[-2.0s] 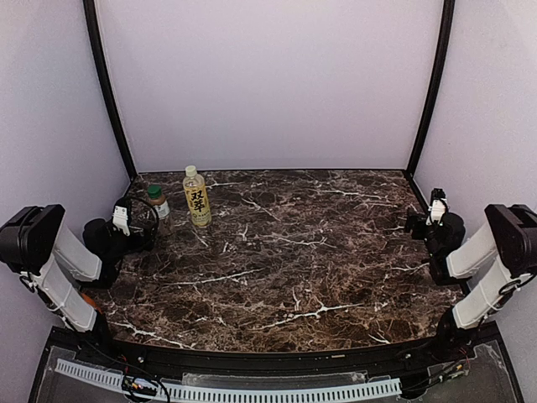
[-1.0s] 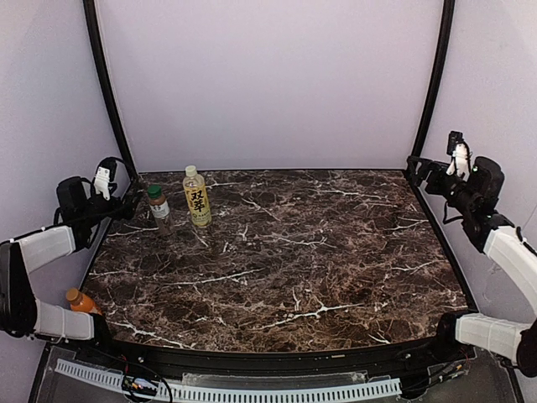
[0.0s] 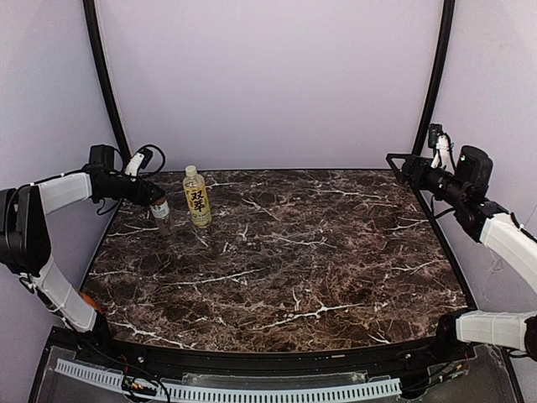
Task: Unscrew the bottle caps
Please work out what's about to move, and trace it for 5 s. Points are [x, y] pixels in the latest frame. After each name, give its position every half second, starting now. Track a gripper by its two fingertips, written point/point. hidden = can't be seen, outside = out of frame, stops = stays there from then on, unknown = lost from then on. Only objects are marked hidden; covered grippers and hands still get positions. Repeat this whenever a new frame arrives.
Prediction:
clear coffee bottle with brown and white label: [160, 212] [160, 215] [171, 215] [190, 222] [199, 214] [202, 206] [202, 175] [198, 167] [191, 173] [175, 174] [177, 177]
green bottle cap: hidden hidden hidden [183, 188] [187, 182] [195, 168] [209, 135] [207, 127] [207, 142] [209, 156] [213, 164]
robot's left gripper: [151, 187]/[164, 194] [154, 189]/[160, 193] [139, 148]/[144, 159] [191, 185]/[188, 201] [195, 177]/[192, 193] [188, 158]/[189, 200] [191, 170]/[201, 204] [199, 173]/[207, 190] [195, 177]/[199, 189] [182, 166]/[186, 180] [183, 167]/[187, 181]
robot's right gripper: [388, 157]/[409, 160] [388, 157]/[410, 160] [319, 152]/[336, 134] [206, 216]/[215, 177] [190, 224]/[192, 198] [196, 203]/[201, 188] [199, 158]/[211, 152] [188, 162]/[201, 157] [202, 157]/[229, 138] [210, 153]/[237, 148] [206, 163]/[224, 160]

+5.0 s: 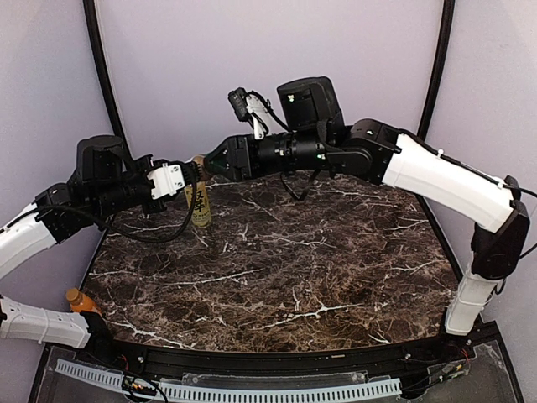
clear coffee bottle with brown and white label: [177, 177] [177, 180] [186, 218] [194, 249] [194, 242] [194, 232] [192, 228] [190, 222] [190, 221] stops
green bottle cap: [213, 164] [213, 166] [216, 202] [218, 231] [229, 223] [288, 173] hidden [366, 261] stops
robot's left gripper: [183, 167]/[187, 181] [184, 169]/[187, 183] [195, 238]/[193, 252] [194, 249]/[192, 262] [195, 245]/[193, 259] [196, 232]/[196, 247] [192, 230]/[193, 244] [192, 225]/[193, 240] [195, 225]/[195, 239] [199, 223]/[198, 238] [199, 221]/[198, 236]
robot's right gripper: [206, 163]/[224, 160] [211, 164]/[221, 162] [217, 231]/[216, 212] [221, 237]/[215, 217] [225, 232]/[220, 211] [285, 171]/[291, 156] [345, 221]/[356, 218] [359, 263]/[375, 258] [305, 208]/[333, 193] [193, 210]/[202, 165] [187, 200]/[191, 180]

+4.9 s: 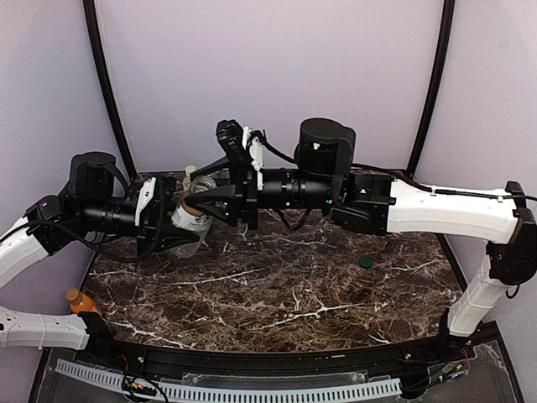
clear coffee bottle with brown and white label: [191, 217] [215, 212] [330, 183] [353, 219] stops
yellow-labelled drink bottle: [196, 198] [196, 198] [196, 198] [196, 198] [196, 198] [196, 198] [196, 198] [196, 198] [201, 202] [219, 220] [232, 233]
cream bottle cap: [190, 170] [190, 170] [190, 170] [190, 170] [190, 170] [190, 170] hidden hidden [201, 174] [212, 187] [224, 198]
robot's left gripper: [199, 221]/[198, 236] [199, 205]/[199, 248] [186, 170]/[205, 201] [182, 160]/[204, 186] [180, 164]/[202, 190] [172, 149]/[195, 173] [181, 156]/[199, 167] [190, 167]/[201, 173] [192, 168]/[198, 172] [231, 192]/[231, 203] [233, 197]/[231, 209]
robot's right gripper: [186, 201]/[191, 179] [193, 195]/[199, 176] [325, 155]/[338, 150] [348, 198]/[359, 193] [340, 202]/[363, 192] [336, 174]/[363, 162] [340, 155]/[365, 142] [340, 165]/[365, 152] [342, 164]/[366, 151] [279, 202]/[292, 170] [233, 236]/[236, 201]

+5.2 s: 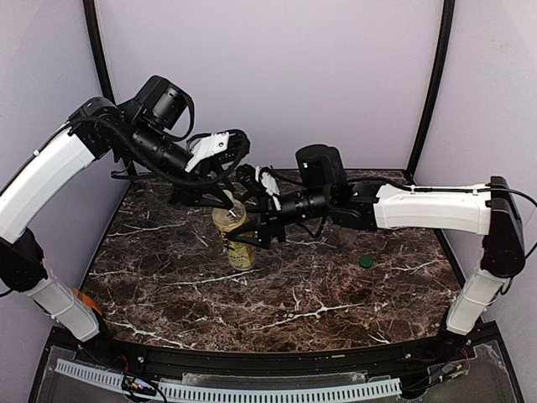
yellow-labelled drink bottle: [234, 233] [236, 218] [240, 168] [230, 165] [231, 163] [228, 167] [227, 171] [226, 174] [226, 178] [227, 195] [224, 240]
cream bottle cap: [227, 196] [231, 178] [254, 119] [249, 117] [251, 115] [254, 138] [262, 172] [263, 175] [262, 178] [262, 193] [261, 229]
robot's left gripper: [233, 193]/[232, 206] [228, 163]/[233, 201] [214, 163]/[224, 196] [225, 164]/[234, 190] [230, 170]/[237, 187] [219, 171]/[226, 194] [212, 155]/[216, 178] [213, 158]/[216, 180] [213, 157]/[216, 178] [216, 198]/[216, 220] [216, 243]/[212, 263]
robot's right gripper: [228, 237]/[230, 211] [231, 220]/[235, 202] [237, 153]/[249, 147] [227, 151]/[238, 148] [225, 151]/[240, 146] [256, 116]/[283, 118] [257, 162]/[276, 164] [259, 167]/[272, 170] [262, 172]/[268, 173] [260, 205]/[264, 196] [260, 244]/[254, 218]

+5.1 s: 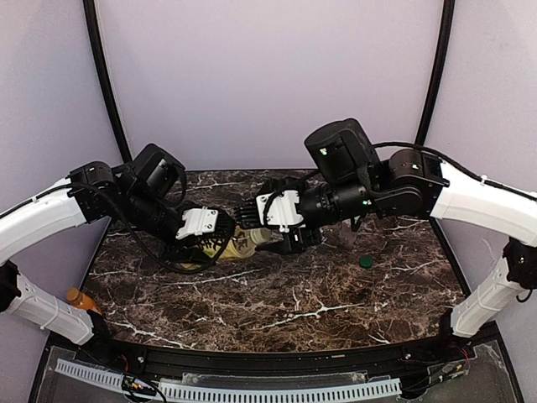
yellow-labelled drink bottle: [223, 246] [228, 207] [230, 181] [230, 179] [230, 198] [226, 233] [226, 237] [229, 201] [224, 186] stops
cream bottle cap: [261, 234] [263, 195] [260, 171] [259, 169] [260, 189] hidden hidden [259, 190] [255, 174] stops
robot's left gripper: [219, 243]/[214, 263] [219, 203]/[222, 223] [212, 174]/[218, 194] [212, 173]/[219, 192] [216, 189]/[221, 209] [218, 247]/[214, 267] [220, 246]/[216, 266] [214, 192]/[219, 210] [210, 182]/[216, 200] stops
robot's right gripper: [257, 248]/[250, 208] [265, 167]/[287, 140] [258, 166]/[277, 168] [256, 168]/[265, 169] [257, 187]/[263, 182] [259, 247]/[256, 232] [251, 253]/[246, 195] [265, 162]/[288, 149] [252, 178]/[267, 176] stops

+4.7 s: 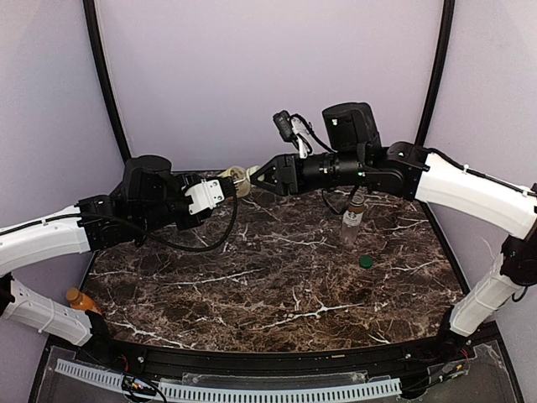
yellow-labelled drink bottle: [223, 186] [223, 186] [227, 204] [227, 240] [228, 241] [229, 215] [228, 196] [227, 195] [227, 198] [228, 224] [227, 249]
cream bottle cap: [254, 175] [254, 175] [258, 194] [261, 232] [261, 235] [259, 208] [256, 188] [256, 188] [256, 192] [261, 218] [262, 244]
robot's left gripper: [209, 182]/[215, 200] [209, 182]/[216, 200] [216, 201]/[220, 220] [223, 253]/[220, 271] [220, 255]/[216, 272] [214, 208]/[217, 223] [209, 193]/[214, 207] [210, 192]/[214, 205] [210, 192]/[214, 205] [223, 229]/[223, 242] [225, 249]/[223, 261]
robot's right gripper: [253, 178]/[266, 177] [253, 175]/[262, 174] [257, 200]/[262, 192] [268, 254]/[264, 238] [270, 267]/[258, 215] [261, 177]/[283, 154] [255, 179]/[273, 179] [255, 183]/[268, 184] [253, 188]/[260, 188] [266, 231]/[267, 217] [270, 251]/[266, 236]

